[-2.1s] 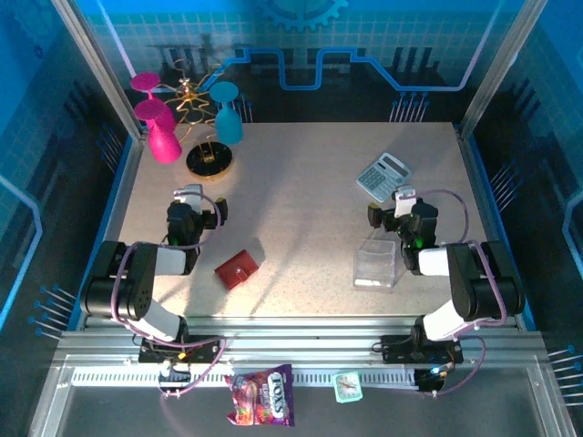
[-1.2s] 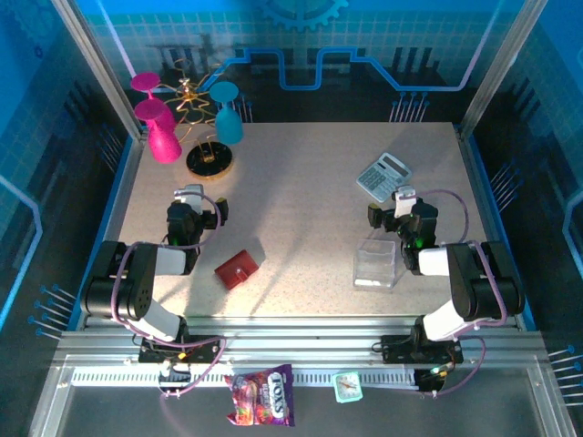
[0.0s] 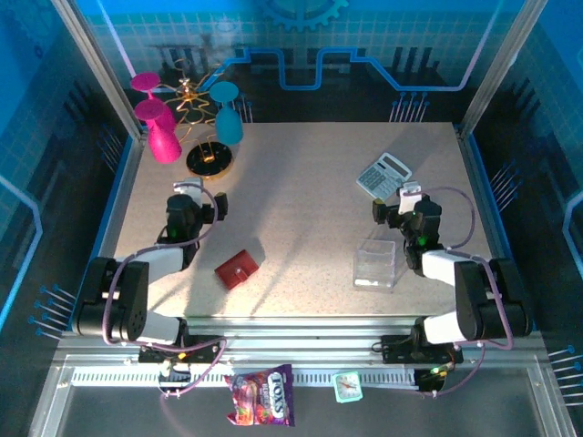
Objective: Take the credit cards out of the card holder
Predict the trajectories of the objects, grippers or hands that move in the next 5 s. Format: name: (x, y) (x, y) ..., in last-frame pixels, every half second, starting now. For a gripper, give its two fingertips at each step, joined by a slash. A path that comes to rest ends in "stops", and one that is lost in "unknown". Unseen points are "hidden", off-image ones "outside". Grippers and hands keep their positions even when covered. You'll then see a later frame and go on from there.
clear plastic tray: (374, 264) (374, 264) (374, 264) (374, 264) (374, 264) (374, 264) (374, 264) (371, 263) (357, 253) (336, 236) (315, 219)
robot's left gripper: (188, 195)/(219, 195) (198, 201)/(230, 200) (199, 216)/(232, 213) (198, 210)/(231, 212) (194, 209)/(228, 210) (192, 209)/(226, 210) (192, 209)/(226, 211) (193, 210)/(227, 211) (204, 217)/(235, 214) (216, 241)/(245, 234) (221, 246)/(250, 241)
robot's right gripper: (379, 200)/(410, 195) (382, 193)/(411, 192) (387, 224)/(407, 227) (390, 239)/(401, 242) (389, 241)/(397, 243) (390, 247)/(396, 249) (389, 248)/(394, 249) (389, 249)/(391, 249) (371, 238)/(372, 238) (327, 203)/(327, 203) (320, 198)/(320, 198)

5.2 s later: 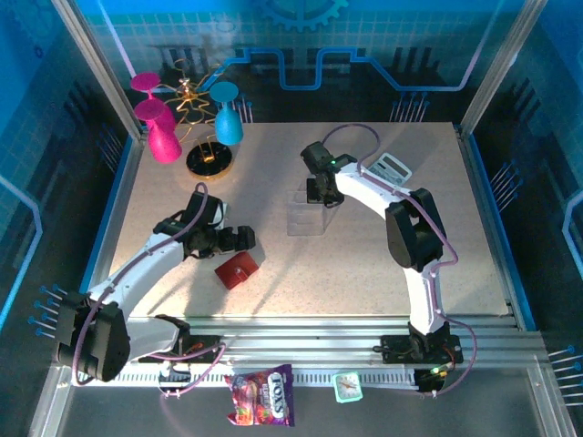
red card holder: (237, 269) (237, 269) (237, 269) (237, 269) (243, 273) (254, 278) (253, 277) (273, 269) (290, 270) (293, 269) (296, 268)
robot's left gripper: (222, 247)/(251, 242) (223, 250)/(253, 247) (225, 255)/(255, 252) (224, 258)/(254, 256) (231, 266)/(261, 264) (240, 276)/(269, 277) (242, 274)/(267, 275) (261, 265)/(286, 267) (277, 269)/(302, 268) (280, 269)/(307, 265) (282, 253)/(306, 244)
robot's right gripper: (321, 199)/(322, 199) (321, 199)/(325, 199) (321, 197)/(326, 197) (323, 199)/(329, 199) (325, 200)/(331, 201) (325, 201)/(331, 202) (325, 201)/(331, 202) (331, 203)/(337, 204) (339, 204)/(345, 206) (339, 208)/(346, 209) (334, 215)/(342, 216)

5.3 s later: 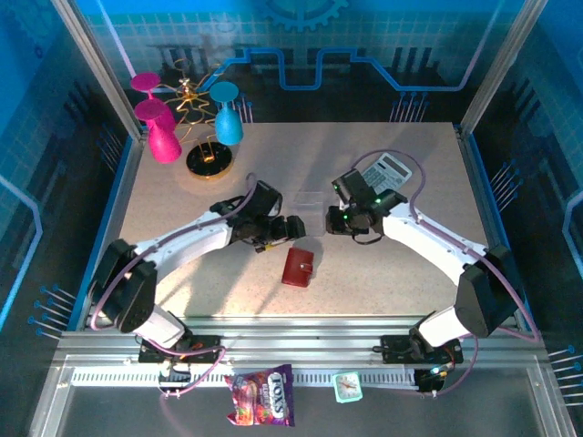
robot's left gripper: (276, 244)/(301, 236) (268, 260)/(288, 252) (255, 250)/(275, 240) (252, 255)/(268, 247) (277, 259)/(279, 258) (285, 262)/(286, 262) (285, 266)/(285, 265) stops
robot's right gripper: (330, 225)/(338, 226) (310, 257)/(322, 258) (301, 261)/(316, 263) (294, 255)/(308, 257) (297, 256)/(310, 256) (295, 262)/(307, 261) (293, 264)/(303, 262) (294, 267)/(305, 265) (298, 268)/(304, 265) (302, 265)/(302, 265) (313, 261)/(314, 261)

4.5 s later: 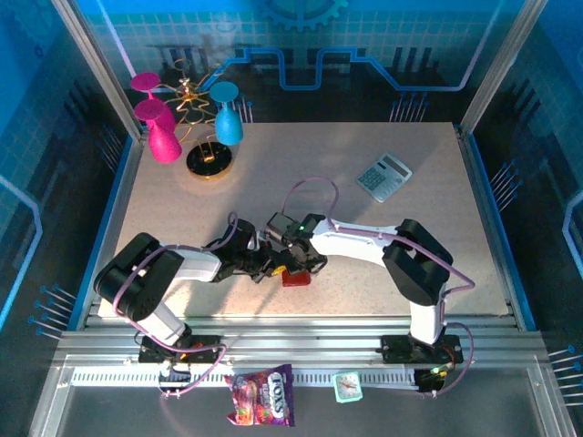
robot's left gripper: (286, 266)/(287, 266) (287, 266)/(288, 266) (285, 266)/(285, 266) (284, 266)/(284, 266) (279, 247)/(281, 246) (263, 232)/(267, 229) (262, 236)/(266, 232) (284, 250)/(286, 249) (295, 253)/(296, 252) (294, 256)/(295, 255) (293, 258)/(294, 258)
robot's right gripper: (302, 265)/(302, 265) (313, 261)/(313, 261) (313, 264)/(321, 265) (312, 263)/(316, 263) (314, 254)/(314, 254) (306, 246)/(307, 246) (298, 244)/(299, 244) (314, 246)/(314, 246) (329, 252)/(330, 252) (334, 260)/(337, 260) (339, 259)/(341, 259)

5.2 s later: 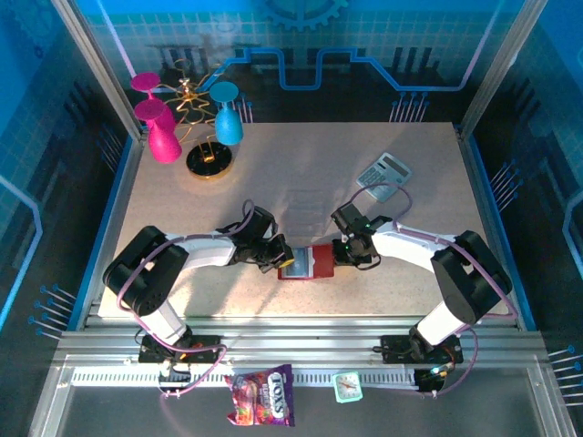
robot's right gripper: (340, 260)/(343, 260) (337, 244)/(347, 244) (312, 253)/(318, 253) (316, 265)/(320, 265) (318, 266)/(321, 266) (311, 261)/(314, 261) (312, 266)/(315, 266) (307, 258)/(313, 259) (298, 256)/(308, 259) stops

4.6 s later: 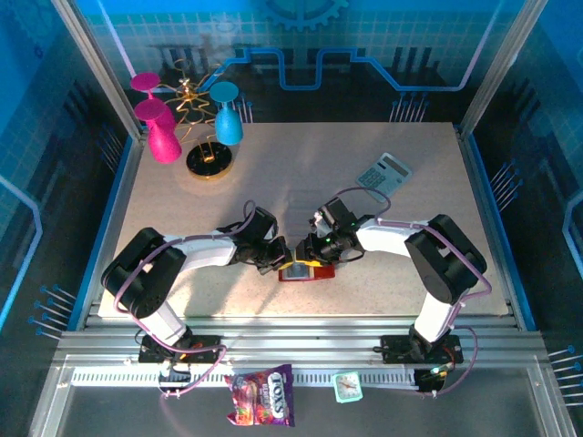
blue credit card: (297, 263) (300, 263) (302, 264) (300, 264) (299, 263) (299, 263) (300, 263) (303, 262) (308, 262) (311, 259) (318, 244)
robot's left gripper: (291, 263)/(291, 263) (290, 264)/(290, 264) (290, 266)/(290, 266) (288, 265)/(288, 265) (288, 264)/(288, 264) (288, 264)/(288, 263) (288, 264)/(288, 264) (286, 264)/(286, 264) (282, 265)/(283, 264) (281, 260)/(282, 259) (269, 251)/(271, 250)
robot's right gripper: (297, 260)/(306, 262) (301, 260)/(311, 262) (301, 256)/(311, 258) (310, 257)/(317, 260) (308, 260)/(312, 263) (305, 260)/(308, 262) (307, 261)/(309, 262) (310, 260)/(311, 261) (314, 260)/(316, 261) (316, 256)/(317, 257) (324, 238)/(324, 238)

